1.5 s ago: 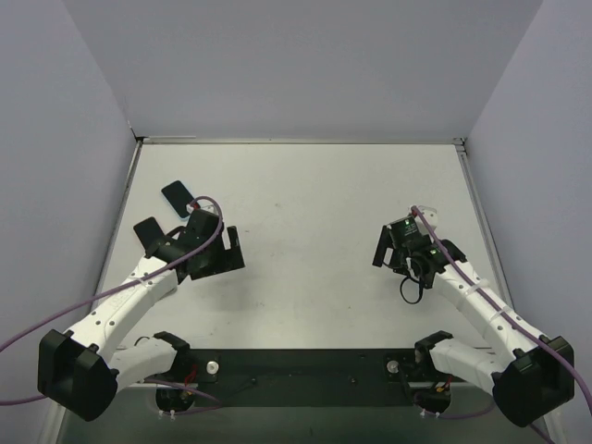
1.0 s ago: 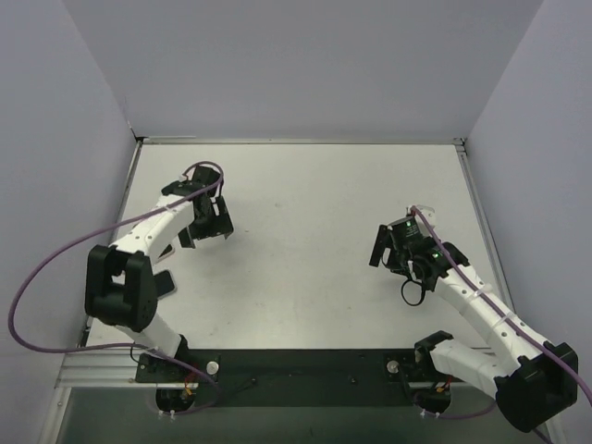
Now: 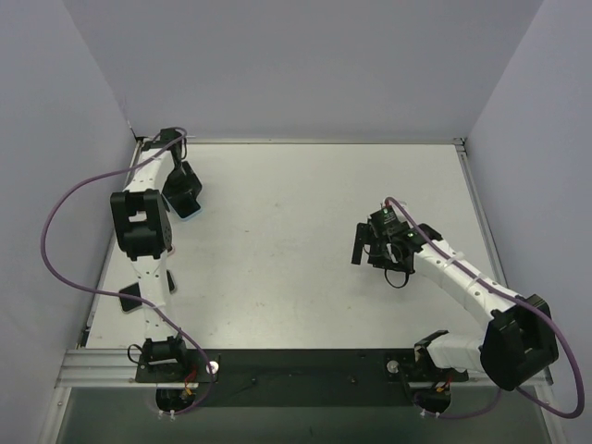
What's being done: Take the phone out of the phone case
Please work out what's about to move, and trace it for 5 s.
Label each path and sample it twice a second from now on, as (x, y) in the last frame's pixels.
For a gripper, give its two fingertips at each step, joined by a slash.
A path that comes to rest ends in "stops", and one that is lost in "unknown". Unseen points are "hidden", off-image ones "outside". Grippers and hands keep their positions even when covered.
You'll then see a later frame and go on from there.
teal phone with black screen: (182, 202) (182, 202) (182, 202) (184, 201) (185, 201) (187, 201) (201, 215) (251, 242) (277, 248) (283, 246) (287, 245)
light blue phone case: (182, 202) (182, 202) (182, 202) (184, 201) (185, 201) (187, 201) (201, 215) (252, 243) (278, 249) (284, 247) (288, 246)
robot's left gripper: (168, 211)/(193, 200) (169, 210)/(193, 199) (171, 212)/(194, 199) (176, 211)/(198, 196) (173, 206)/(196, 194) (175, 208)/(198, 197) (186, 217)/(206, 205) (247, 250)/(270, 243) (270, 253)/(292, 244) (272, 255)/(294, 244) (274, 255)/(298, 242)
robot's right gripper: (357, 262)/(391, 267) (355, 261)/(389, 267) (352, 263)/(386, 268) (348, 264)/(382, 268) (345, 267)/(379, 270) (343, 267)/(377, 269) (343, 260)/(377, 264) (327, 250)/(357, 259) (304, 256)/(325, 266) (286, 256)/(297, 262) (287, 254)/(289, 256)

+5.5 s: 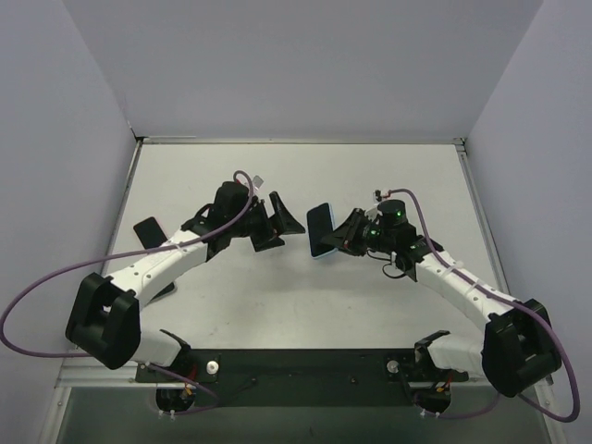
teal phone with black screen: (321, 230) (318, 228) (305, 235) (299, 238) (298, 237) (297, 234) (298, 235) (297, 233) (300, 203) (296, 180) (292, 168)
light blue phone case: (321, 230) (318, 228) (305, 235) (299, 238) (298, 237) (297, 234) (298, 235) (297, 233) (300, 203) (296, 180) (292, 168)
robot's left gripper: (283, 242)/(303, 229) (295, 238)/(300, 224) (299, 230)/(298, 218) (299, 224)/(299, 223) (299, 224)/(298, 222) (297, 221)/(297, 219) (299, 225)/(299, 223) (298, 223)/(298, 221) (303, 192)/(303, 190) (296, 169)/(295, 167) (289, 155)/(288, 153)
robot's right gripper: (322, 241)/(325, 242) (322, 240)/(323, 242) (314, 242)/(315, 243) (301, 249)/(302, 250) (321, 247)/(325, 254) (321, 247)/(323, 253) (322, 238)/(325, 245) (311, 249)/(312, 250) (321, 215)/(320, 217) (321, 186)/(318, 190) (321, 172)/(317, 176)

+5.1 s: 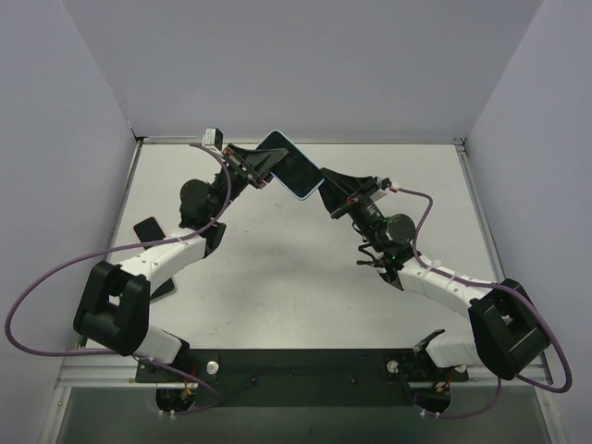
teal phone with black screen: (290, 165) (291, 159) (284, 179) (297, 201) (304, 210) (304, 210) (303, 210) (299, 207) (293, 199) (289, 192) (281, 186)
light blue phone case: (290, 165) (291, 159) (284, 179) (297, 201) (304, 210) (304, 210) (303, 210) (299, 207) (293, 199) (289, 192) (281, 186)
robot's left gripper: (288, 151)/(287, 149) (289, 144)/(288, 142) (279, 156)/(275, 156) (299, 182)/(298, 182) (307, 195)/(306, 194) (307, 195)/(306, 194) (306, 195)/(306, 194) (303, 193)/(302, 192) (297, 185)/(296, 184) (291, 178)/(291, 176) (290, 171)/(288, 169)
robot's right gripper: (322, 168)/(317, 172) (328, 157)/(323, 160) (344, 163)/(337, 170) (363, 199)/(375, 207) (345, 227)/(361, 232) (336, 233)/(353, 236) (334, 232)/(352, 236) (330, 229)/(349, 233) (324, 222)/(343, 225) (315, 213)/(328, 218) (292, 212)/(298, 216)

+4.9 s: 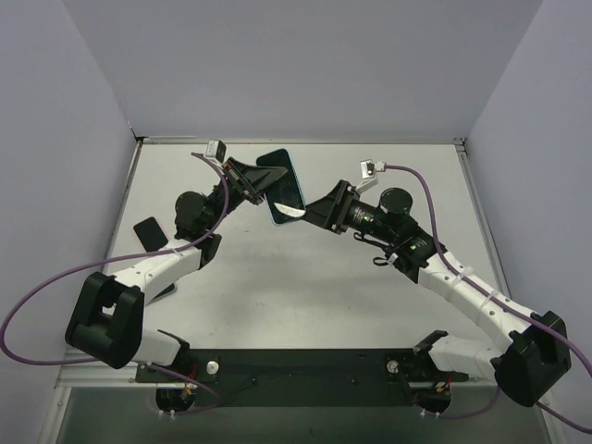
teal phone with black screen: (281, 187) (277, 181) (295, 194) (330, 221) (352, 247) (345, 259) (342, 256) (336, 254) (315, 258) (320, 262) (320, 262)
light blue phone case: (281, 187) (277, 181) (296, 195) (332, 223) (356, 248) (349, 259) (346, 256) (343, 253) (344, 254) (369, 236) (394, 201)
robot's left gripper: (289, 171)/(288, 169) (288, 167)/(286, 164) (300, 181)/(299, 178) (316, 233)/(314, 218) (314, 239)/(312, 224) (313, 241)/(312, 226) (313, 243)/(312, 228) (312, 243)/(312, 228) (312, 244)/(312, 229) (298, 242)/(303, 228) (274, 239)/(285, 227)
robot's right gripper: (294, 212)/(301, 215) (284, 206)/(285, 207) (308, 212)/(309, 214) (347, 231)/(349, 233) (358, 261)/(362, 261) (352, 279)/(356, 278) (344, 277)/(349, 277) (342, 268)/(346, 268) (338, 270)/(341, 270) (366, 255)/(369, 256) (395, 189)/(397, 191)

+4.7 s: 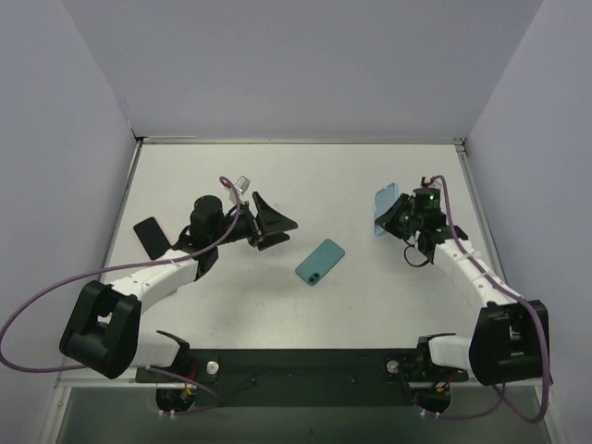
light blue phone case: (386, 209) (402, 195) (413, 187) stops
phone in pink case: (153, 238) (153, 238) (153, 238) (153, 238) (153, 239) (159, 240) (193, 238) (226, 236) (257, 237) (270, 242) (270, 243)
robot's left gripper: (288, 236)/(297, 224) (265, 237)/(277, 226) (235, 230)/(252, 215) (165, 243)/(191, 227) (142, 254)/(169, 241) (147, 258)/(172, 243) (151, 257)/(173, 243) (185, 250)/(210, 243) (255, 256)/(276, 247) (264, 261)/(282, 250) (264, 262)/(283, 251)
robot's right gripper: (378, 221)/(380, 223) (407, 181)/(409, 183) (414, 188)/(431, 212) (400, 191)/(424, 214) (383, 207)/(409, 228) (374, 215)/(402, 234) (374, 212)/(403, 231) (367, 212)/(395, 230) (321, 228)/(348, 244) (290, 220)/(311, 235) (272, 235)/(283, 241)

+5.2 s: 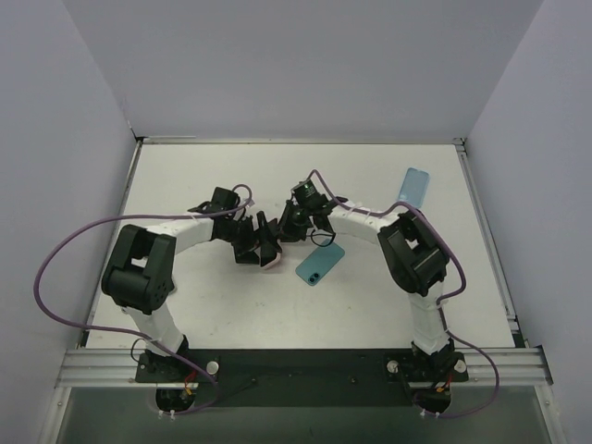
phone in pink case: (269, 243) (283, 231) (297, 217) (293, 218) (286, 222) (284, 225) (275, 225) (269, 221) (269, 215) (268, 210) (268, 209)
robot's left gripper: (263, 261)/(281, 251) (266, 251)/(285, 242) (246, 217)/(255, 203) (267, 209)/(268, 196) (268, 212)/(269, 199) (269, 216)/(272, 203) (272, 217)/(274, 204) (272, 208)/(272, 204) (270, 203)/(270, 201) (268, 195)/(267, 193) (266, 193)/(266, 191)
robot's right gripper: (272, 239)/(274, 240) (290, 223)/(292, 224) (301, 212)/(303, 214) (290, 214)/(291, 216) (287, 216)/(288, 218) (285, 219)/(287, 221) (278, 219)/(279, 220) (270, 216)/(272, 217) (289, 212)/(296, 224) (282, 220)/(284, 223) (281, 220)/(282, 224)

